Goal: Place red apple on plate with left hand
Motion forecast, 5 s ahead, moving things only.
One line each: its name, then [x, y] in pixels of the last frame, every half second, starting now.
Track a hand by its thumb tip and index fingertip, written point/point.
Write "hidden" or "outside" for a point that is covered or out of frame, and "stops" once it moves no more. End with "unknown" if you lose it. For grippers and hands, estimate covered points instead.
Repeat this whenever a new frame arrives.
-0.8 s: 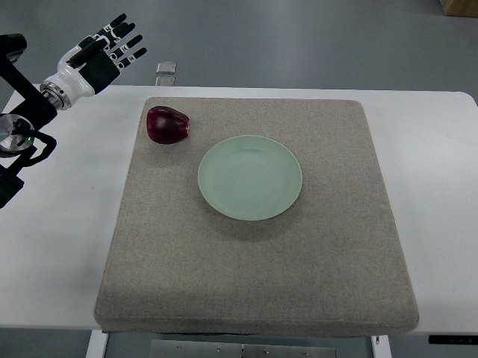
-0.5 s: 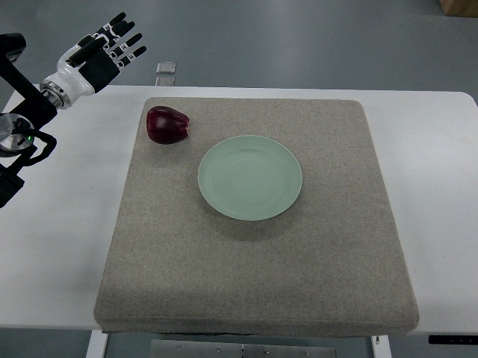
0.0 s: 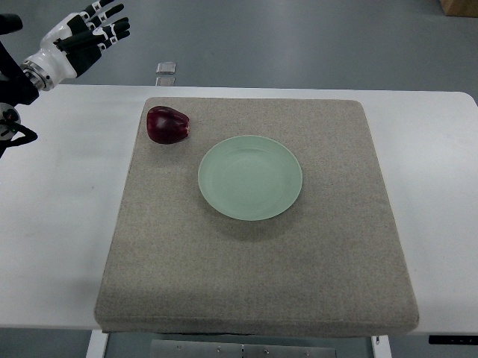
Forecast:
dark red apple: [167, 125] [167, 125] [167, 125] [167, 125] [166, 125] [166, 122] [184, 111] [238, 129] [256, 163] [257, 171] [260, 174]
black and white robot hand: [128, 25]/[116, 0] [157, 95]/[168, 36] [160, 122]/[181, 71] [164, 146]/[194, 102] [168, 148]/[192, 115] [172, 143]/[189, 122] [190, 134]/[207, 112] [239, 153]/[262, 131] [253, 186]/[280, 167] [251, 192]/[292, 159] [236, 157]/[275, 117]

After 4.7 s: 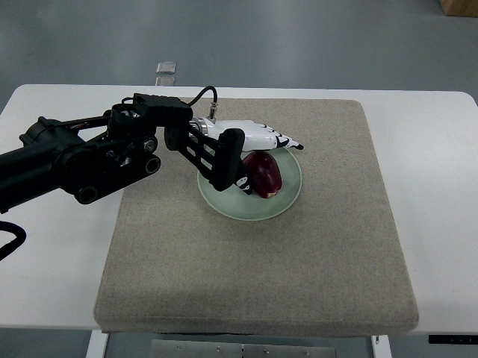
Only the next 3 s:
black and white robot hand: [250, 193]/[302, 148] [225, 130]/[255, 94] [200, 66]/[207, 40] [159, 33]/[158, 20] [144, 39]/[144, 29] [137, 44]/[138, 35] [137, 48]/[139, 39]

